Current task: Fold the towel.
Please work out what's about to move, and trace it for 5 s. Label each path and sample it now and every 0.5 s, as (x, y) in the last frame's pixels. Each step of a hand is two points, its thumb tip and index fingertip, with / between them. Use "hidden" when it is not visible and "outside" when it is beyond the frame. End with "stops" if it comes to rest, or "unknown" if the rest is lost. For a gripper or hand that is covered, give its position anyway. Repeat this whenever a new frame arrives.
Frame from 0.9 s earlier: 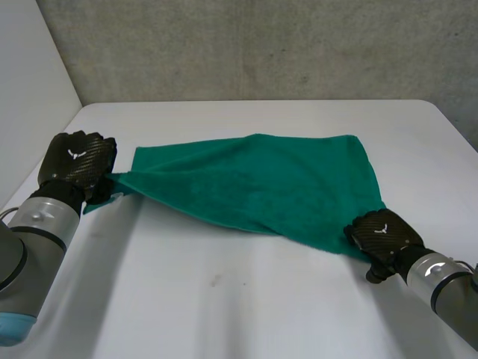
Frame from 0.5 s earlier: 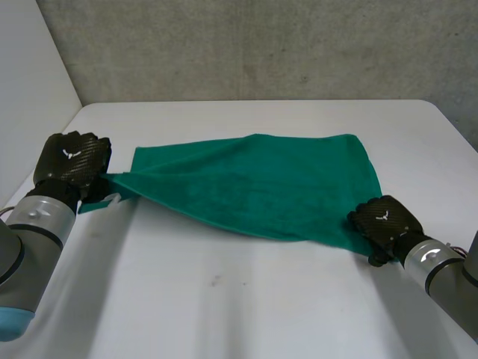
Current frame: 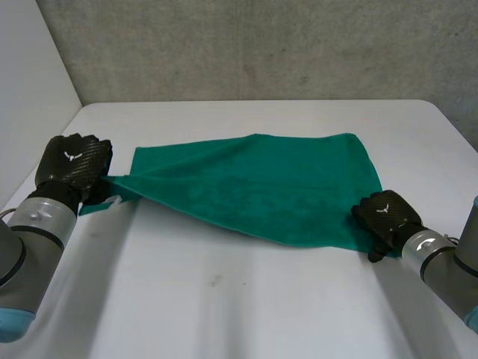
green towel: (263, 188) (262, 185) (262, 184) (263, 191) (264, 197) (256, 204) (253, 206) (252, 205) (246, 197) (250, 214) (254, 242)
left robot hand: (103, 188)/(107, 175) (105, 191)/(107, 177) (106, 192)/(107, 178) (107, 194)/(107, 181) (109, 197)/(107, 183) (92, 231)/(91, 219) (88, 224)/(90, 212) (89, 221)/(92, 209) (92, 223)/(95, 212) (86, 268)/(96, 251) (93, 238)/(108, 209)
right robot hand: (373, 258)/(356, 216) (375, 244)/(356, 206) (374, 237)/(356, 201) (370, 239)/(356, 206) (366, 240)/(356, 211) (394, 262)/(370, 219) (393, 274)/(370, 232) (390, 274)/(371, 232) (389, 249)/(375, 224) (417, 268)/(396, 241) (429, 239)/(409, 218)

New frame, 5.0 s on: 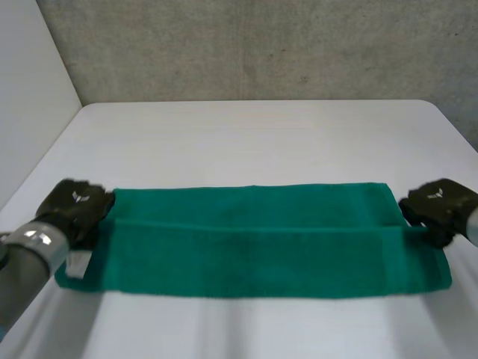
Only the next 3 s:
green towel: (254, 242) (257, 230) (256, 224) (266, 226) (328, 234) (300, 239) (290, 239)
left robot hand: (93, 238)/(108, 209) (123, 218)/(139, 171) (130, 224)/(147, 167) (122, 242)/(140, 180) (115, 242)/(133, 178) (133, 240)/(155, 174) (162, 242)/(189, 175)
right robot hand: (429, 239)/(409, 218) (400, 208)/(384, 167) (396, 217)/(385, 178) (414, 234)/(405, 210) (450, 184)/(436, 160) (309, 248)/(270, 206) (365, 266)/(342, 234)

